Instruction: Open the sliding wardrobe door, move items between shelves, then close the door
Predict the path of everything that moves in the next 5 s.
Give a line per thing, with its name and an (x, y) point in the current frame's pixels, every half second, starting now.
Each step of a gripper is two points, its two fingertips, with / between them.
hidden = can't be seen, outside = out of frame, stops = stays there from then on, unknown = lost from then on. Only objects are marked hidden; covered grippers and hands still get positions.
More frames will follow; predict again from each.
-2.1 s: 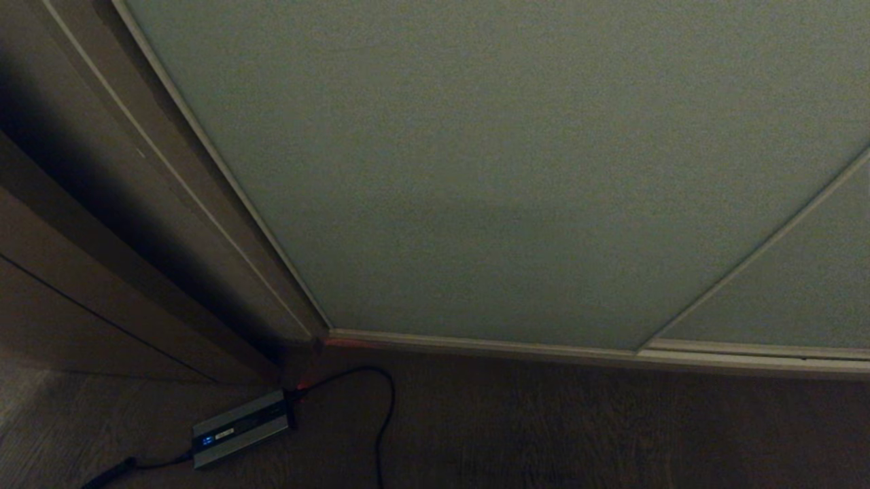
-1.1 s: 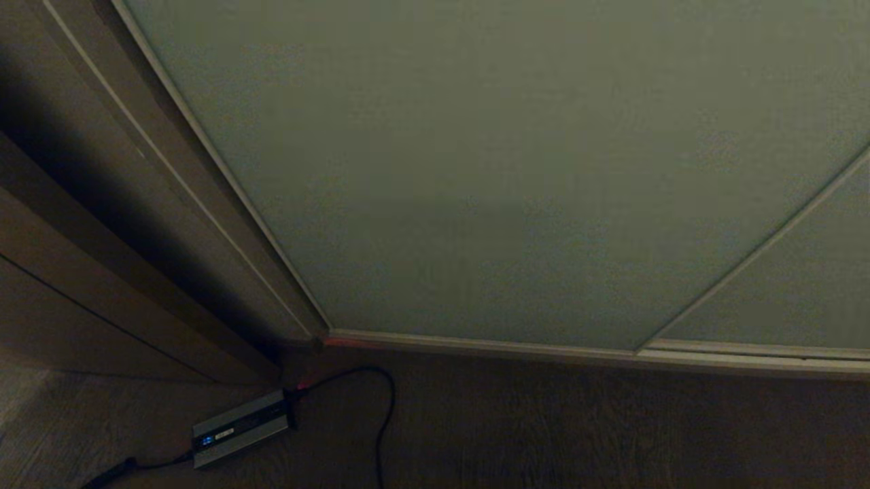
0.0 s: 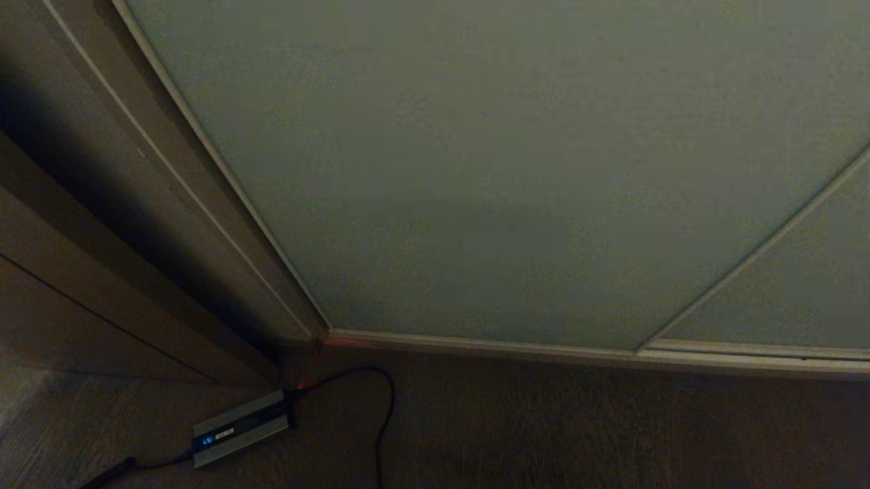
pale green sliding wardrobe door: (506, 163) (506, 163) (506, 163) (506, 163) (506, 163) (514, 163) (542, 165) (580, 169) (621, 173) (651, 176) (670, 178)
robot's left gripper: outside outside outside outside outside outside outside outside outside (113, 42)/(114, 41) (5, 376)/(6, 376)

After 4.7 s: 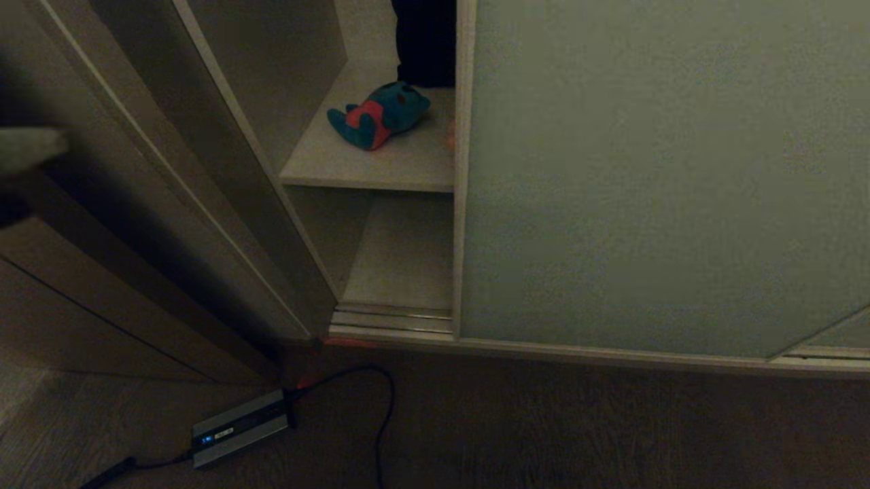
pale green sliding wardrobe door: (661, 177) (675, 179) (689, 180) (702, 182) (708, 184) stops
robot's left gripper: (57, 136)/(59, 136) (27, 476)/(29, 476) outside outside outside outside outside outside outside outside (157, 16)/(158, 16)

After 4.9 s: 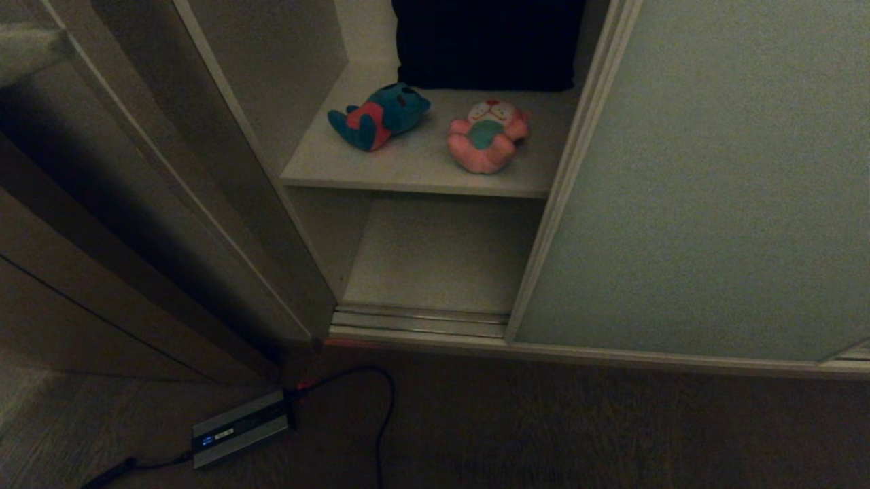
pale green sliding wardrobe door: (711, 185) (711, 185) (711, 185) (711, 185) (713, 185) (718, 187) (729, 191) (743, 199) (757, 208) (767, 214) (772, 219)
robot's left gripper: (55, 45)/(57, 46) outside (473, 35)/(474, 35) (536, 77)/(537, 77) (562, 101)/(563, 101) (574, 118)/(575, 118) (621, 131)/(623, 132) (592, 74)/(593, 74) outside (86, 194)/(87, 194) outside

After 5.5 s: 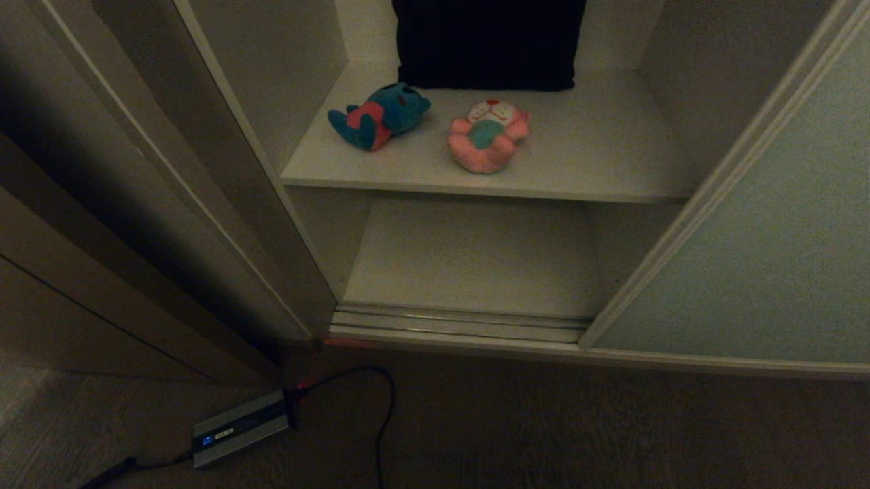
pale green sliding wardrobe door: (776, 223) (776, 223) (780, 235) (784, 267) (784, 274) stops
blue plush toy with pink shirt: (379, 117) (379, 117) (379, 123) (377, 137) stops
robot's left gripper: outside outside outside outside outside outside (178, 66)/(212, 70) (303, 131)/(348, 139) (308, 106)/(361, 127) (326, 145)/(377, 163) (346, 146)/(398, 162)

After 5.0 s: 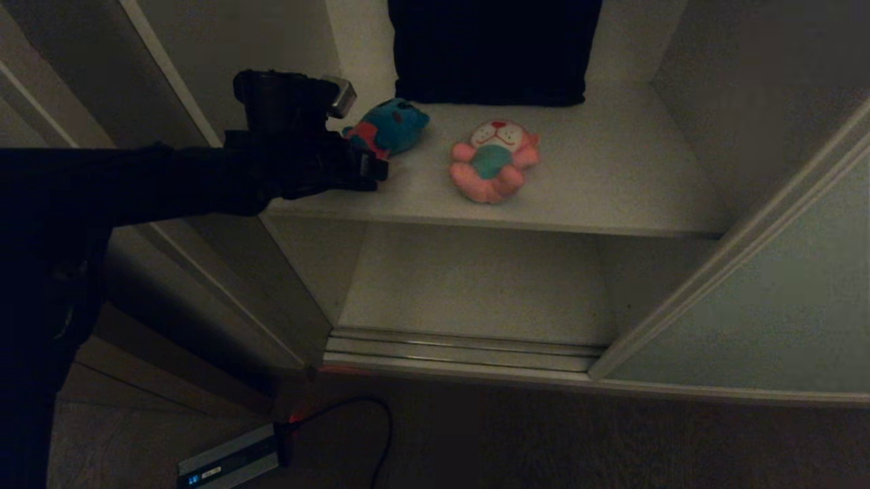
pale green sliding wardrobe door: (784, 274) (784, 274) (784, 274) (784, 274) (783, 263) (778, 230) (772, 217) (771, 216) (772, 216) stops
blue plush toy with pink shirt: (378, 137) (386, 133) (394, 132) (392, 98) (380, 65) (369, 69) (332, 69) (312, 97) (312, 123) (321, 158) (329, 192)
robot's left gripper: (346, 146)/(398, 162) (363, 154)/(392, 161) (373, 146)/(373, 146) (361, 107)/(362, 107) (339, 82)/(340, 82) (316, 63)/(317, 63) (284, 79)/(285, 79) (256, 113)/(257, 113) (259, 121)/(260, 121) (265, 131)/(266, 131) (278, 187)/(279, 187)

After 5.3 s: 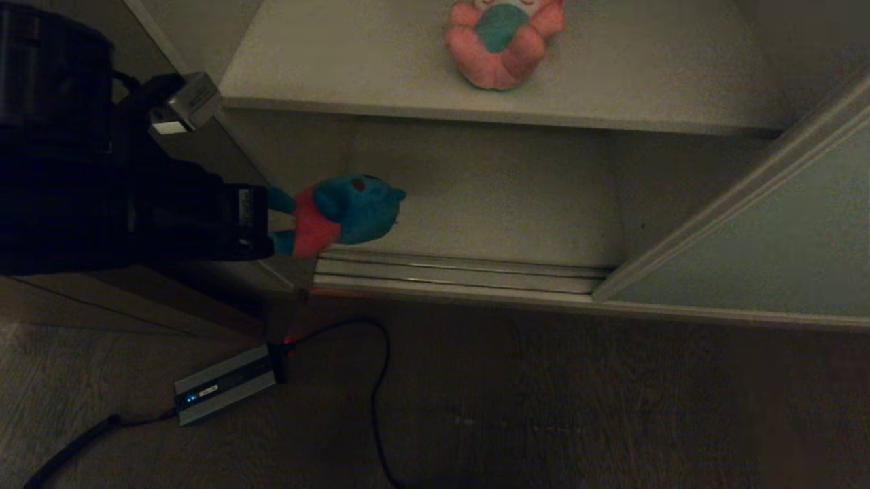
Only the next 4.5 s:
blue plush toy with pink shirt: (334, 215) (349, 210) (363, 204) (377, 157) (386, 131) stops
robot's left gripper: (285, 217)/(287, 217) (310, 225)/(311, 225) (334, 218)/(334, 218) (354, 168)/(355, 167) (371, 147)/(372, 147) (371, 149)/(372, 149) (361, 153)/(381, 150) (346, 140)/(389, 133) (334, 151)/(368, 148) (293, 156)/(295, 156)

